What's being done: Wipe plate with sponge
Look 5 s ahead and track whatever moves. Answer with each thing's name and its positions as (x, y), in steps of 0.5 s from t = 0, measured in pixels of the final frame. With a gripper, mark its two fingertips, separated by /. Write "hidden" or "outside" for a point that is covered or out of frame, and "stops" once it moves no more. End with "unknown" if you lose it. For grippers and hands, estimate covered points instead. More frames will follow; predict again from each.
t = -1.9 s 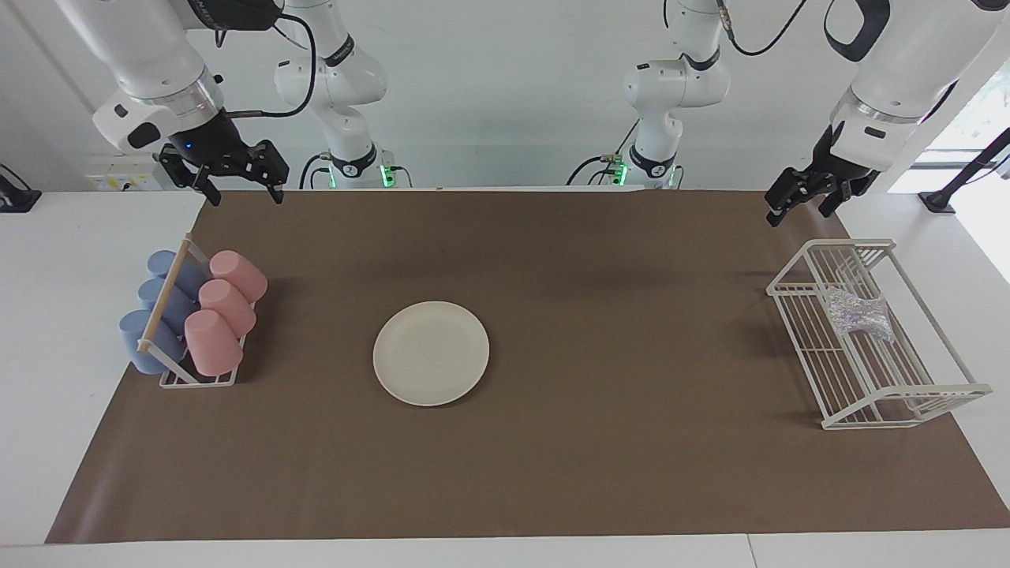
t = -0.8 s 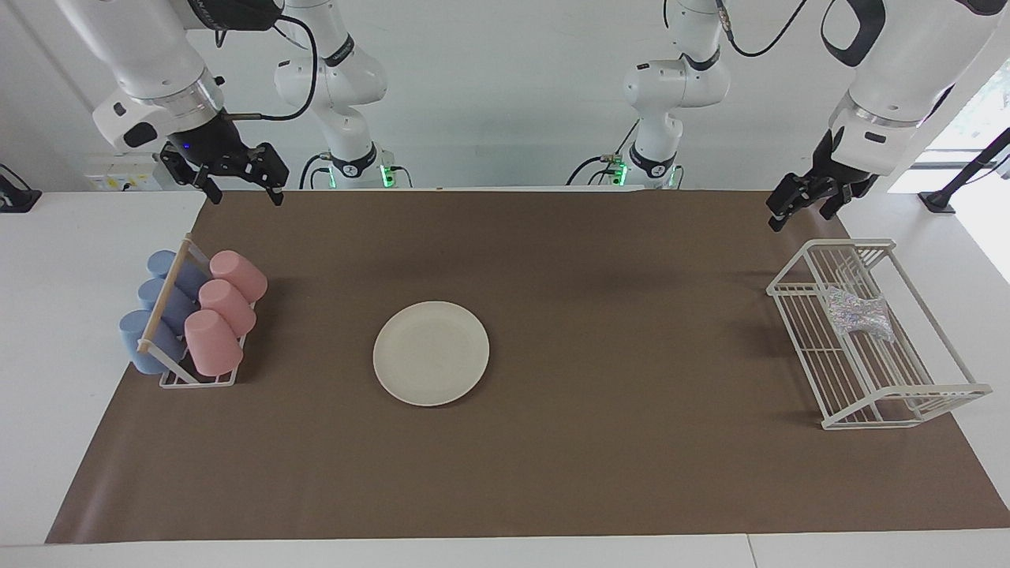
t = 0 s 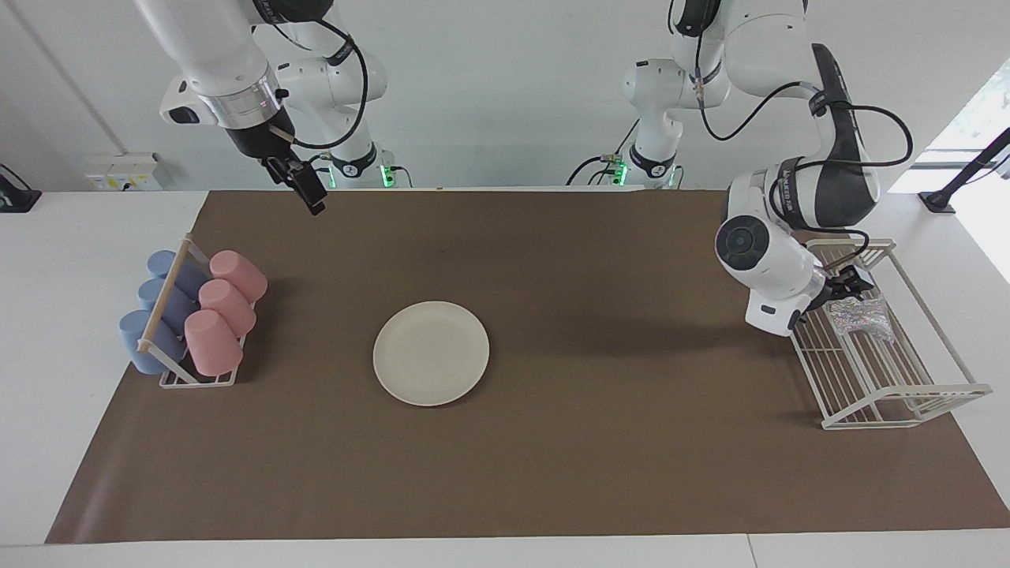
silver mesh sponge: (857, 314) (857, 314) (859, 316) (868, 316) (817, 293) (750, 266) (669, 233) (616, 210) (590, 192) stops
robot's left gripper: (805, 316)/(857, 294) (809, 320)/(858, 299) (829, 312)/(849, 303) (845, 304)/(847, 304) (817, 266)/(819, 265) (756, 250)/(757, 250) (693, 217)/(694, 217) (639, 191)/(639, 192) (615, 179)/(615, 180) (608, 175)/(608, 176) (607, 173)/(607, 174)
robot's right gripper: (283, 183)/(318, 212) (329, 169)/(344, 208) (337, 167)/(348, 207) (338, 167)/(349, 207) (341, 169)/(352, 209) (363, 167)/(375, 206) (403, 156)/(412, 195) (476, 147)/(485, 184) (527, 141)/(537, 175) (567, 150)/(576, 184) (569, 163)/(578, 192)

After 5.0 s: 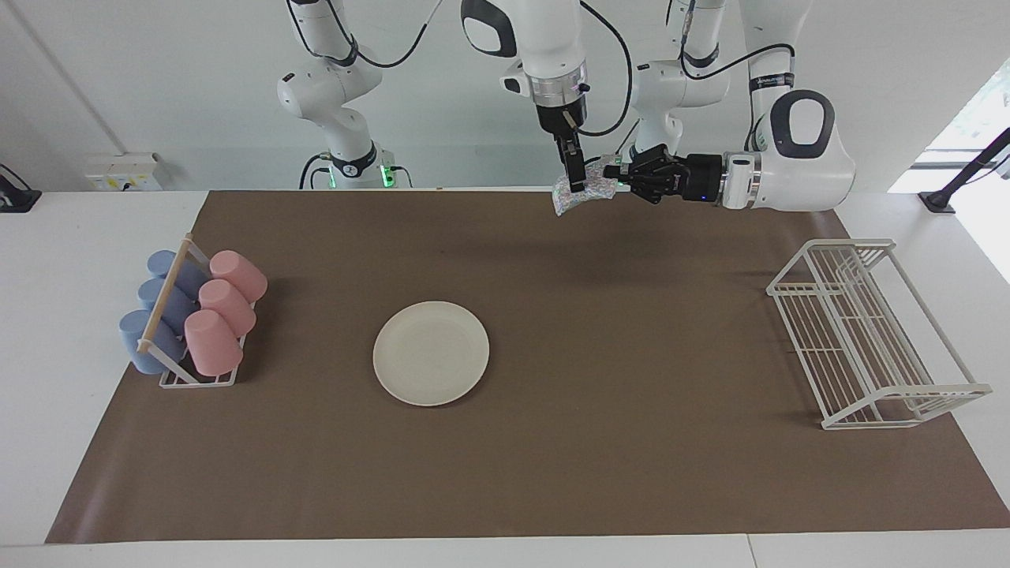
silver mesh sponge: (585, 188) (589, 184) (590, 183) (587, 181) (562, 178) (524, 186) (479, 261) (456, 299) (447, 325) (435, 339) (420, 344)
robot's left gripper: (607, 173)/(607, 174) (607, 171)/(607, 172) (608, 170)/(608, 170) (609, 169)/(609, 170) (598, 168)/(598, 170) (613, 150)/(623, 174) (632, 170)/(649, 194) (678, 207)/(706, 221) (711, 228)/(749, 235) stops
robot's right gripper: (569, 164)/(578, 192) (572, 180)/(574, 186) (574, 181)/(574, 182) (569, 181)/(569, 181) (543, 180)/(543, 180) (501, 189)/(501, 190) (457, 264)/(457, 265) (429, 318)/(429, 318) (429, 332)/(429, 332) (414, 350)/(415, 350) (399, 356)/(399, 356)

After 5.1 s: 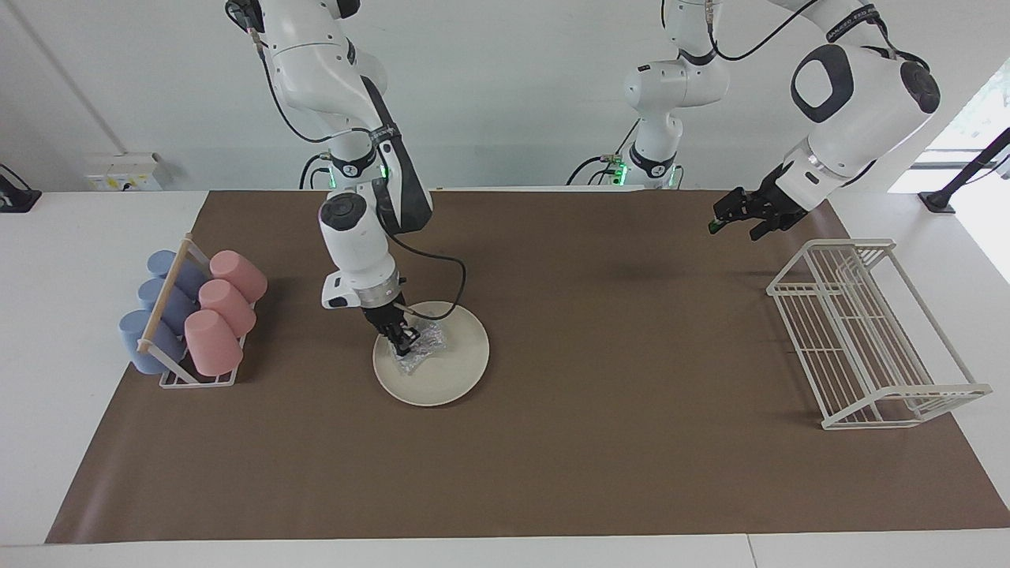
silver mesh sponge: (417, 346) (458, 331) (408, 347) (424, 344) (463, 327) (471, 272) (501, 228) (530, 188) (540, 190) stops
robot's left gripper: (713, 230)/(751, 236) (718, 247)/(755, 247) (719, 250)/(756, 249) (720, 251)/(756, 250) (720, 251)/(756, 250) (718, 251)/(754, 250) (676, 236)/(696, 242) (644, 207)/(651, 225) (606, 177)/(612, 205) (562, 166)/(573, 197) (553, 178)/(557, 186)
robot's right gripper: (403, 354)/(404, 355) (441, 342)/(441, 342) (392, 358)/(392, 358) (434, 345)/(434, 345) (443, 340)/(443, 340) (450, 276)/(451, 277) (473, 202)/(473, 203) (518, 189)/(519, 189) stops

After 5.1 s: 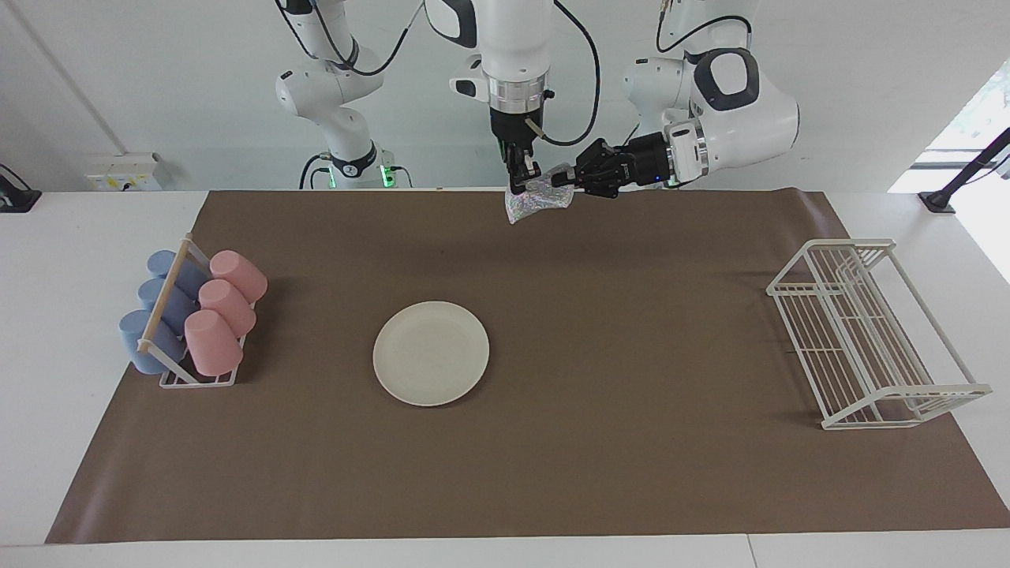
silver mesh sponge: (540, 192) (545, 196) (579, 219) (635, 244) (702, 259) (776, 250) (836, 268) (849, 284) (855, 299) stops
robot's left gripper: (555, 181)/(557, 184) (561, 184)/(562, 185) (592, 207)/(593, 208) (653, 237)/(655, 238) (721, 240)/(723, 239) (774, 236)/(777, 235) (825, 259)/(827, 258) (833, 284)/(835, 283) (838, 294)/(840, 293) (821, 301)/(850, 287) (805, 303)/(850, 282)
robot's right gripper: (518, 193)/(518, 193) (508, 187)/(517, 199) (420, 184)/(458, 211) (284, 191)/(341, 199) (263, 178)/(325, 179) (212, 187)/(274, 187) (198, 197)/(259, 199) (196, 202)/(257, 203) stops

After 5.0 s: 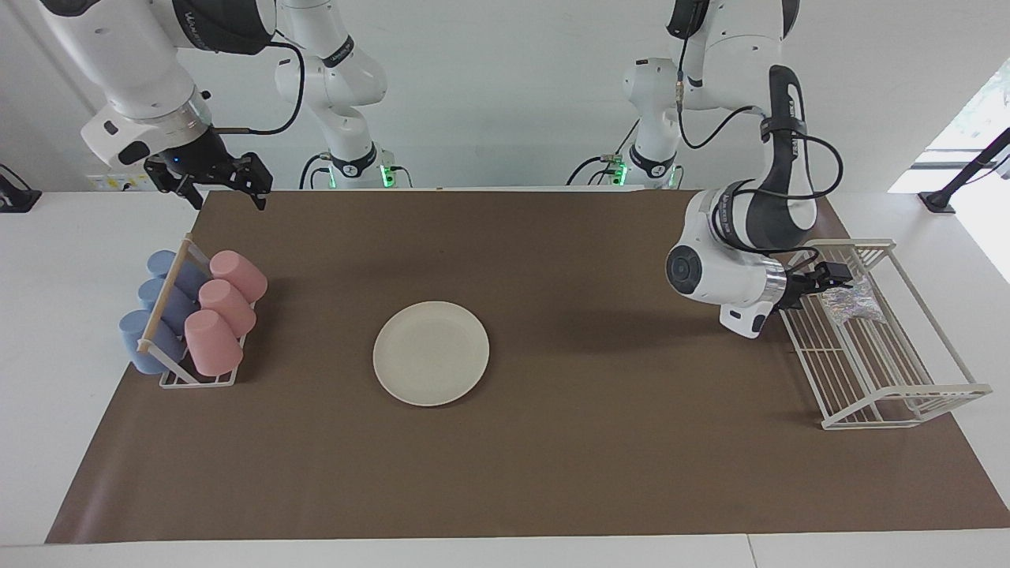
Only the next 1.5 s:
robot's left gripper: (804, 303)/(849, 282) (816, 260)/(874, 236) (810, 209)/(858, 193) (769, 202)/(817, 194)

